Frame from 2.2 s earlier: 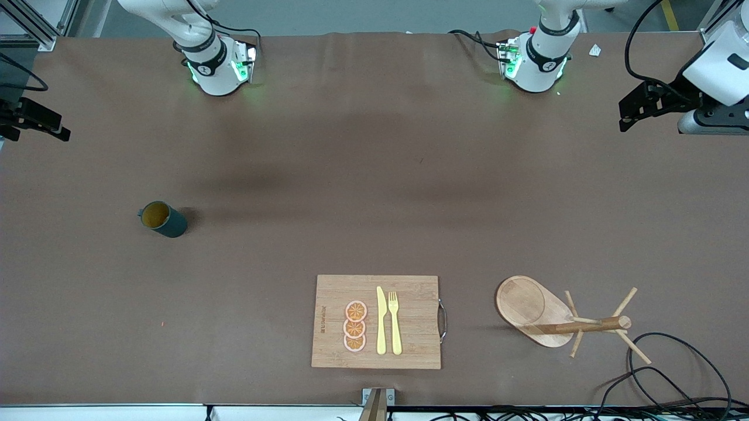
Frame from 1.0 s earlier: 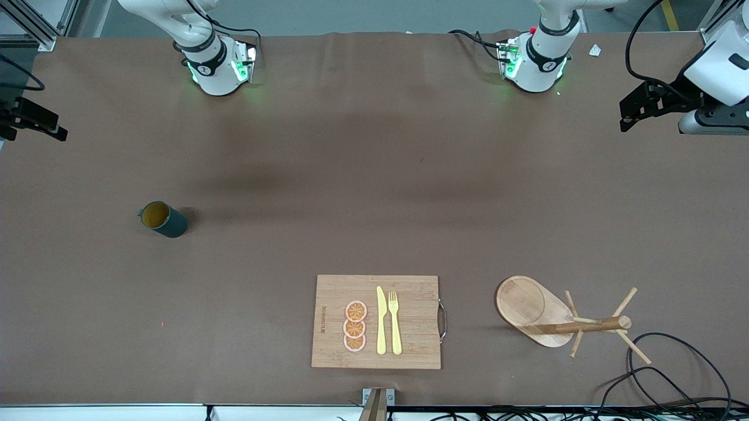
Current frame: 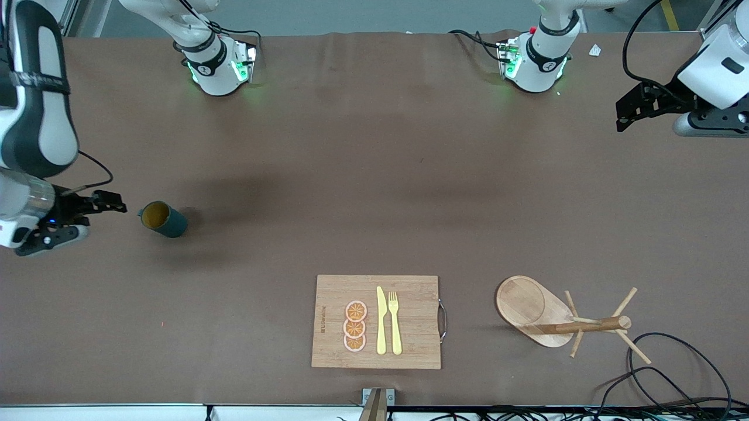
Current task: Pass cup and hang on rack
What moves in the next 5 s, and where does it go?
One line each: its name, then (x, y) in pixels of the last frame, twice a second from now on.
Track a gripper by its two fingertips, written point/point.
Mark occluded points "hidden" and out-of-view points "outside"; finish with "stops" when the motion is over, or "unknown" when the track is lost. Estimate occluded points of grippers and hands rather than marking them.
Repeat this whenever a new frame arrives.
dark teal cup: (164, 219) (164, 219) (164, 219) (186, 214) (209, 209) (243, 203) (319, 194) (383, 186) (385, 188) stops
robot's right gripper: (87, 221)/(122, 209) (119, 232)/(147, 216) (137, 229)/(158, 217) (150, 224)/(151, 223) (153, 220)/(154, 219) (231, 203)/(233, 203) (326, 184)/(327, 184) (374, 185)/(375, 185) (380, 190)/(382, 190) (376, 187)/(378, 187) (366, 186)/(387, 185)

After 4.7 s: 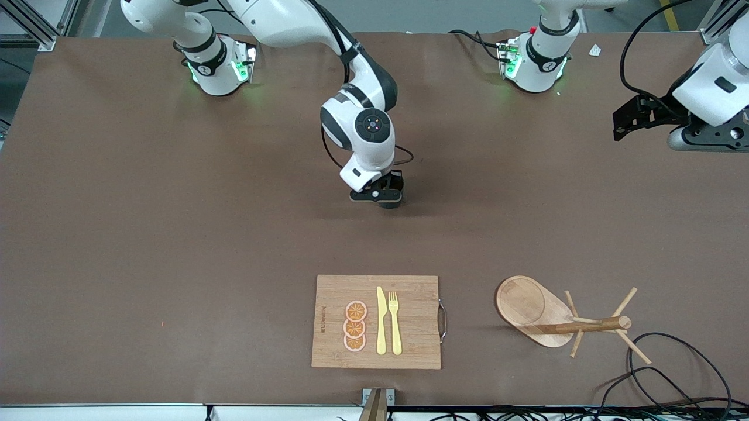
robot's left gripper: (617, 137)/(669, 138) (615, 140)/(667, 141) (597, 137)/(648, 140) (528, 127)/(576, 119) (477, 128)/(521, 115) (427, 130)/(466, 111) (398, 132)/(432, 109) (371, 141)/(401, 119) (357, 149)/(384, 128) (350, 153)/(374, 133) (349, 163)/(371, 144)
robot's right gripper: (373, 187)/(382, 187) (358, 182)/(388, 181) (288, 190)/(325, 185) (158, 211)/(198, 203) (74, 207)/(117, 203) (41, 201)/(87, 200) (33, 200)/(80, 199) (15, 183)/(62, 184) (13, 159)/(61, 159) (25, 137)/(72, 138) (26, 135)/(73, 136)

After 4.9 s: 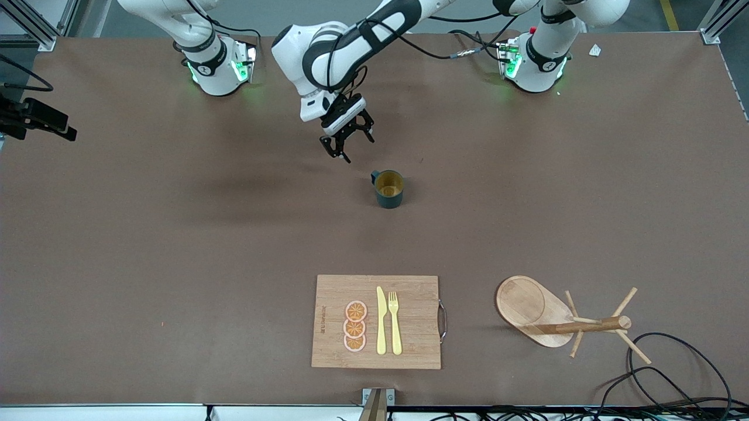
robot's left gripper: (350, 161)/(371, 142) (351, 172)/(371, 154) (354, 178)/(373, 161) (358, 181)/(375, 165) (360, 183)/(376, 168) (361, 183)/(376, 169) (363, 183)/(377, 170) (364, 184)/(378, 171) (366, 185)/(379, 172) (369, 184)/(380, 173) (373, 182)/(380, 176)

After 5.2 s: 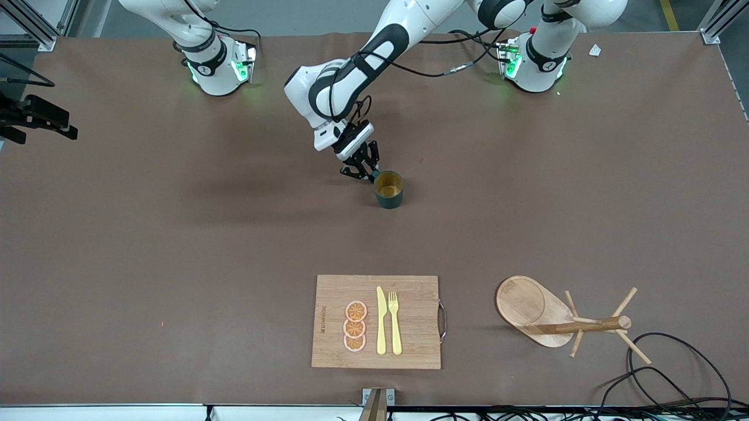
dark teal cup: (389, 189) (390, 193) (394, 197) (415, 200) (463, 209) (507, 221) (536, 248) (560, 279) (576, 304) (578, 316) (569, 317)
robot's left gripper: (374, 182)/(379, 176) (375, 184)/(379, 179) (376, 188)/(381, 182) (395, 189)/(400, 183) (442, 194)/(447, 186) (497, 207)/(500, 198) (556, 228)/(557, 218) (593, 264)/(590, 254) (588, 295)/(584, 284) (593, 305)/(588, 294) (584, 308)/(579, 297)
robot's right gripper: (26, 139)/(74, 135) (27, 139)/(75, 135) (27, 139)/(76, 135) (20, 129)/(69, 125) (25, 127)/(74, 124) (29, 126)/(77, 123) stops

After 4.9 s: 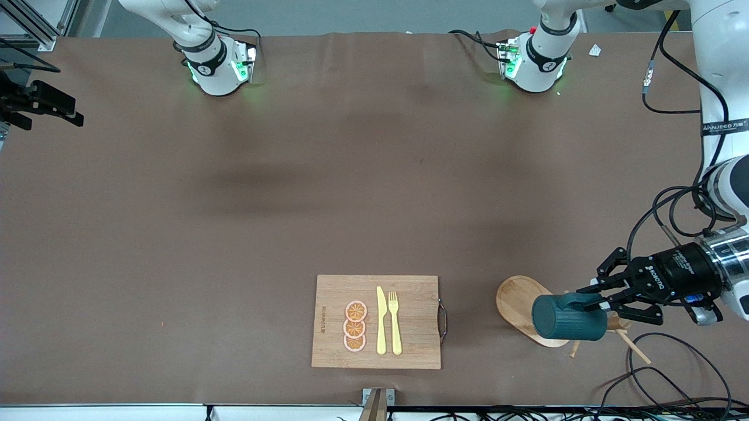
robot's left gripper: (585, 307)/(580, 297) (580, 312)/(575, 301) (579, 314)/(575, 303) (581, 312)/(576, 302) (585, 310)/(581, 300) (588, 308)/(584, 299) (589, 307)/(585, 297) (590, 307)/(586, 298) (593, 314)/(583, 291) (605, 320)/(588, 282) (611, 310)/(598, 273)

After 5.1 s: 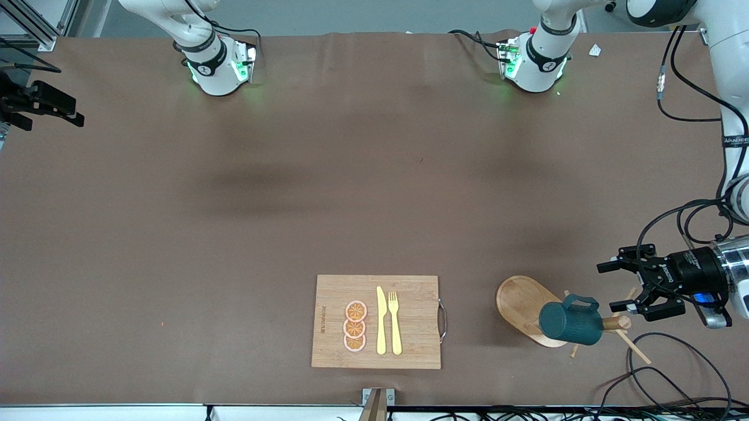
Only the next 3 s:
robot's left gripper: (612, 307)/(599, 271) (594, 288)/(594, 256) (576, 263)/(596, 238) (559, 224)/(597, 207) (594, 187)/(644, 181) (608, 147)/(660, 144) (607, 129)/(657, 127)

